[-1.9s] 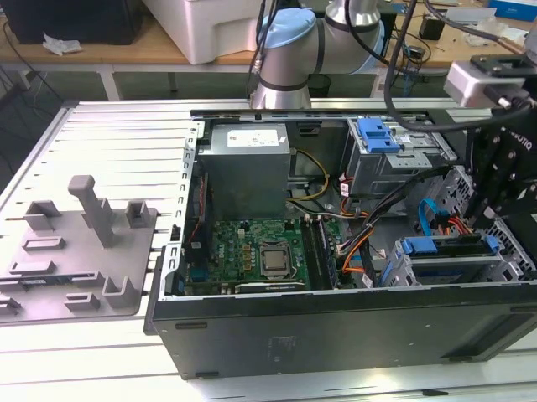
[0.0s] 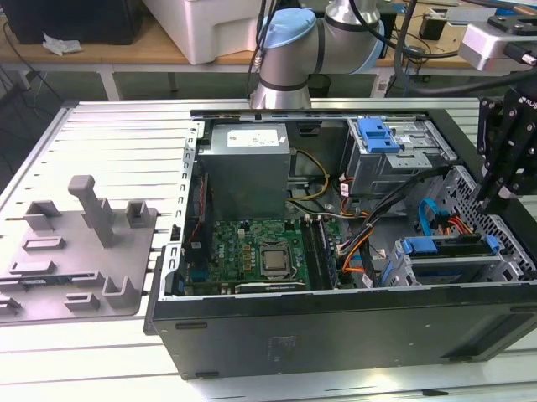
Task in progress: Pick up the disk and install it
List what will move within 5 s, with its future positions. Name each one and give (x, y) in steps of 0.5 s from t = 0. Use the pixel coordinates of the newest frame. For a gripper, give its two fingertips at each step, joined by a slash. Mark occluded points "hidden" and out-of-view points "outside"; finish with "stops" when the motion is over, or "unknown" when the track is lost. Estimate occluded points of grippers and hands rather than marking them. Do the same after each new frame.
gripper: (485, 199)/(492, 208) (485, 199)/(492, 208) (484, 199)/(491, 208) (476, 199)/(483, 208) (470, 196)/(476, 205) (463, 196)/(469, 205) (456, 197)/(462, 206) (452, 200)/(458, 209) (446, 201)/(452, 210) (444, 202)/(450, 211) (442, 203)/(447, 212)

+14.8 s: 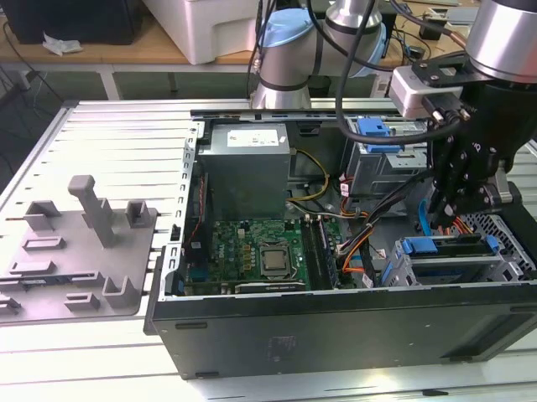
gripper: (437, 212)/(443, 221) (437, 213)/(442, 222) (436, 213)/(442, 223) (437, 215)/(441, 222) (439, 219)/(441, 223) (440, 220)/(442, 224) (440, 220)/(442, 224) (442, 218)/(444, 222) (445, 218)/(446, 222) stops

